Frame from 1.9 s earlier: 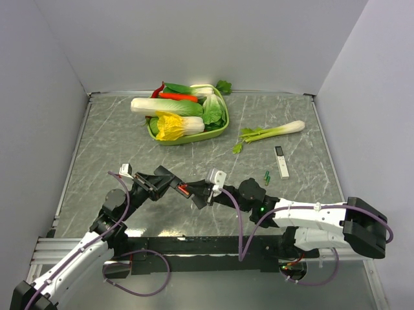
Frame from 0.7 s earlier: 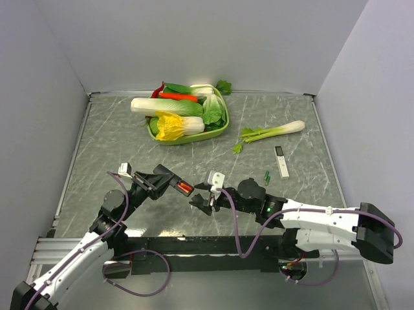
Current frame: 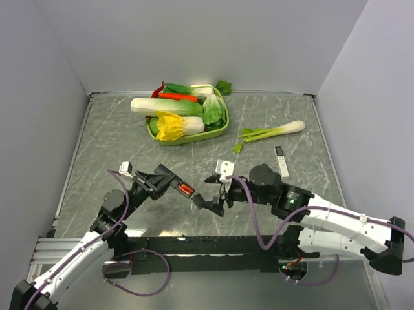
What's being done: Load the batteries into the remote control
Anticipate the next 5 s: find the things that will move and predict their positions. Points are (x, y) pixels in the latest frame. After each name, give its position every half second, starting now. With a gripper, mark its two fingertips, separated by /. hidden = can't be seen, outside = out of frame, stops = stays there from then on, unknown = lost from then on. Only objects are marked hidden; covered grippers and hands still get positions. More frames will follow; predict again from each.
black remote control: (175, 181) (179, 186) (182, 187) (182, 187) (182, 187) stops
red-orange battery: (184, 190) (188, 196) (190, 198) (190, 198) (190, 198) (190, 198) stops
red-orange battery: (186, 188) (191, 195) (193, 196) (193, 197) (192, 196) stops
robot's left gripper: (174, 176)/(174, 174) (180, 180)/(180, 179) stops
robot's right gripper: (199, 203)/(204, 181) (207, 202)/(206, 190) (203, 202)/(201, 194) (199, 205)/(197, 196) (197, 206)/(195, 198) (196, 205)/(194, 199) (197, 203)/(194, 194) (196, 204)/(194, 196) (195, 204)/(193, 198) (194, 203)/(193, 199) (193, 201)/(192, 200)

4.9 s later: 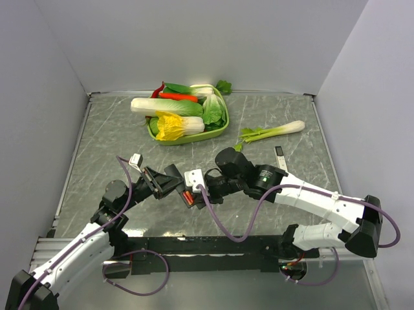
black remote control: (179, 186) (177, 183) (173, 181) (169, 182) (166, 188) (162, 190) stops
red-orange battery: (187, 198) (184, 196) (182, 193) (178, 193) (175, 197) (171, 199) stops
red-orange battery: (190, 196) (187, 194) (184, 191) hidden (177, 196) (173, 197) stops
robot's left gripper: (183, 180)/(183, 179) (180, 178)/(180, 176) (175, 176)/(176, 175) (171, 177)/(172, 176) (165, 182)/(166, 181) (159, 187)/(161, 186) stops
robot's right gripper: (193, 202)/(192, 200) (191, 198)/(191, 197) (188, 194)/(188, 191) (187, 193)/(197, 177) (201, 203)/(215, 191) (198, 211)/(210, 202) (197, 211)/(207, 203) (197, 209)/(204, 203) (200, 206)/(210, 200) (196, 207)/(210, 198) (194, 206)/(208, 197)

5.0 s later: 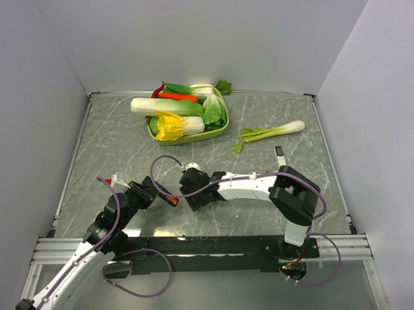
black remote control: (161, 192) (161, 192) (161, 192) (161, 191) (162, 191) (164, 188) (166, 185) (165, 184) stops
black battery cover: (199, 201) (199, 201) (199, 201) (199, 200) (199, 200) (200, 191) (196, 186) (187, 188) (177, 190) stops
red-orange battery: (171, 201) (171, 201) (171, 201) (172, 200) (173, 200) (176, 196) (177, 193) hidden hidden hidden hidden
red-orange battery: (173, 199) (173, 199) (173, 199) (173, 198) (175, 198) (177, 194) (179, 191) hidden hidden hidden hidden
robot's left gripper: (159, 187)/(160, 186) (159, 187)/(160, 186) (159, 188)/(160, 186) (159, 188)/(160, 186) (160, 187)/(161, 186) (163, 184)/(164, 182) (165, 179)/(165, 178) stops
robot's right gripper: (194, 205)/(208, 196) (198, 203)/(209, 195) (198, 203)/(208, 195) (197, 202)/(207, 196) (198, 201)/(206, 196) (203, 198)/(209, 193) (197, 192)/(203, 185) (186, 196)/(192, 188) (184, 198)/(190, 189) stops

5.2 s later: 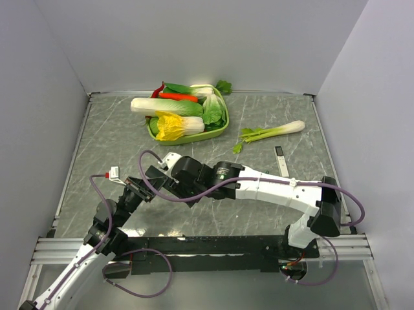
robot's right gripper: (184, 199)/(190, 191) (183, 200)/(189, 192) (183, 200)/(189, 192) (183, 200)/(189, 192) (182, 201)/(190, 191) (180, 202)/(192, 188) (188, 192)/(204, 182) (182, 188)/(196, 184) (176, 189)/(187, 185) (178, 188)/(182, 187) (179, 189)/(183, 188)

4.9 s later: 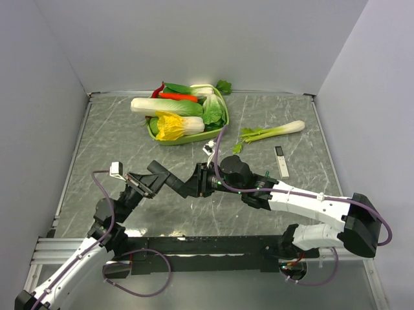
black remote control: (168, 179) (168, 178) (168, 177) (169, 177) (173, 179) (174, 176) (169, 175) (159, 184) (152, 184) stops
robot's left gripper: (169, 173)/(168, 172) (169, 172)/(169, 171) (169, 171)/(168, 171) (168, 169)/(167, 169) (174, 173)/(174, 173) (175, 167)/(176, 167) (169, 168)/(172, 167) (153, 179)/(156, 179) (143, 180)/(153, 183) (156, 169)/(179, 170) (143, 154)/(161, 147)
robot's right gripper: (179, 189)/(183, 188) (177, 187)/(181, 187) (174, 185)/(177, 185) (172, 183)/(173, 183) (169, 180)/(172, 180) (193, 171)/(206, 166) (238, 165)/(260, 163) (260, 169)/(284, 169) (270, 169)/(294, 171) (279, 172)/(302, 176) (290, 175)/(312, 180)

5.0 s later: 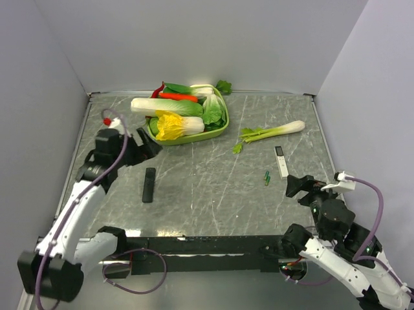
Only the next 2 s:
robot's left gripper: (143, 154)/(161, 147) (124, 154)/(141, 148) (105, 159)/(127, 153) (95, 161)/(117, 152) (90, 163)/(112, 152)
robot's right gripper: (290, 175)/(312, 181) (290, 174)/(313, 178) (264, 165)/(288, 164) (279, 157)/(304, 159) (284, 155)/(309, 158)

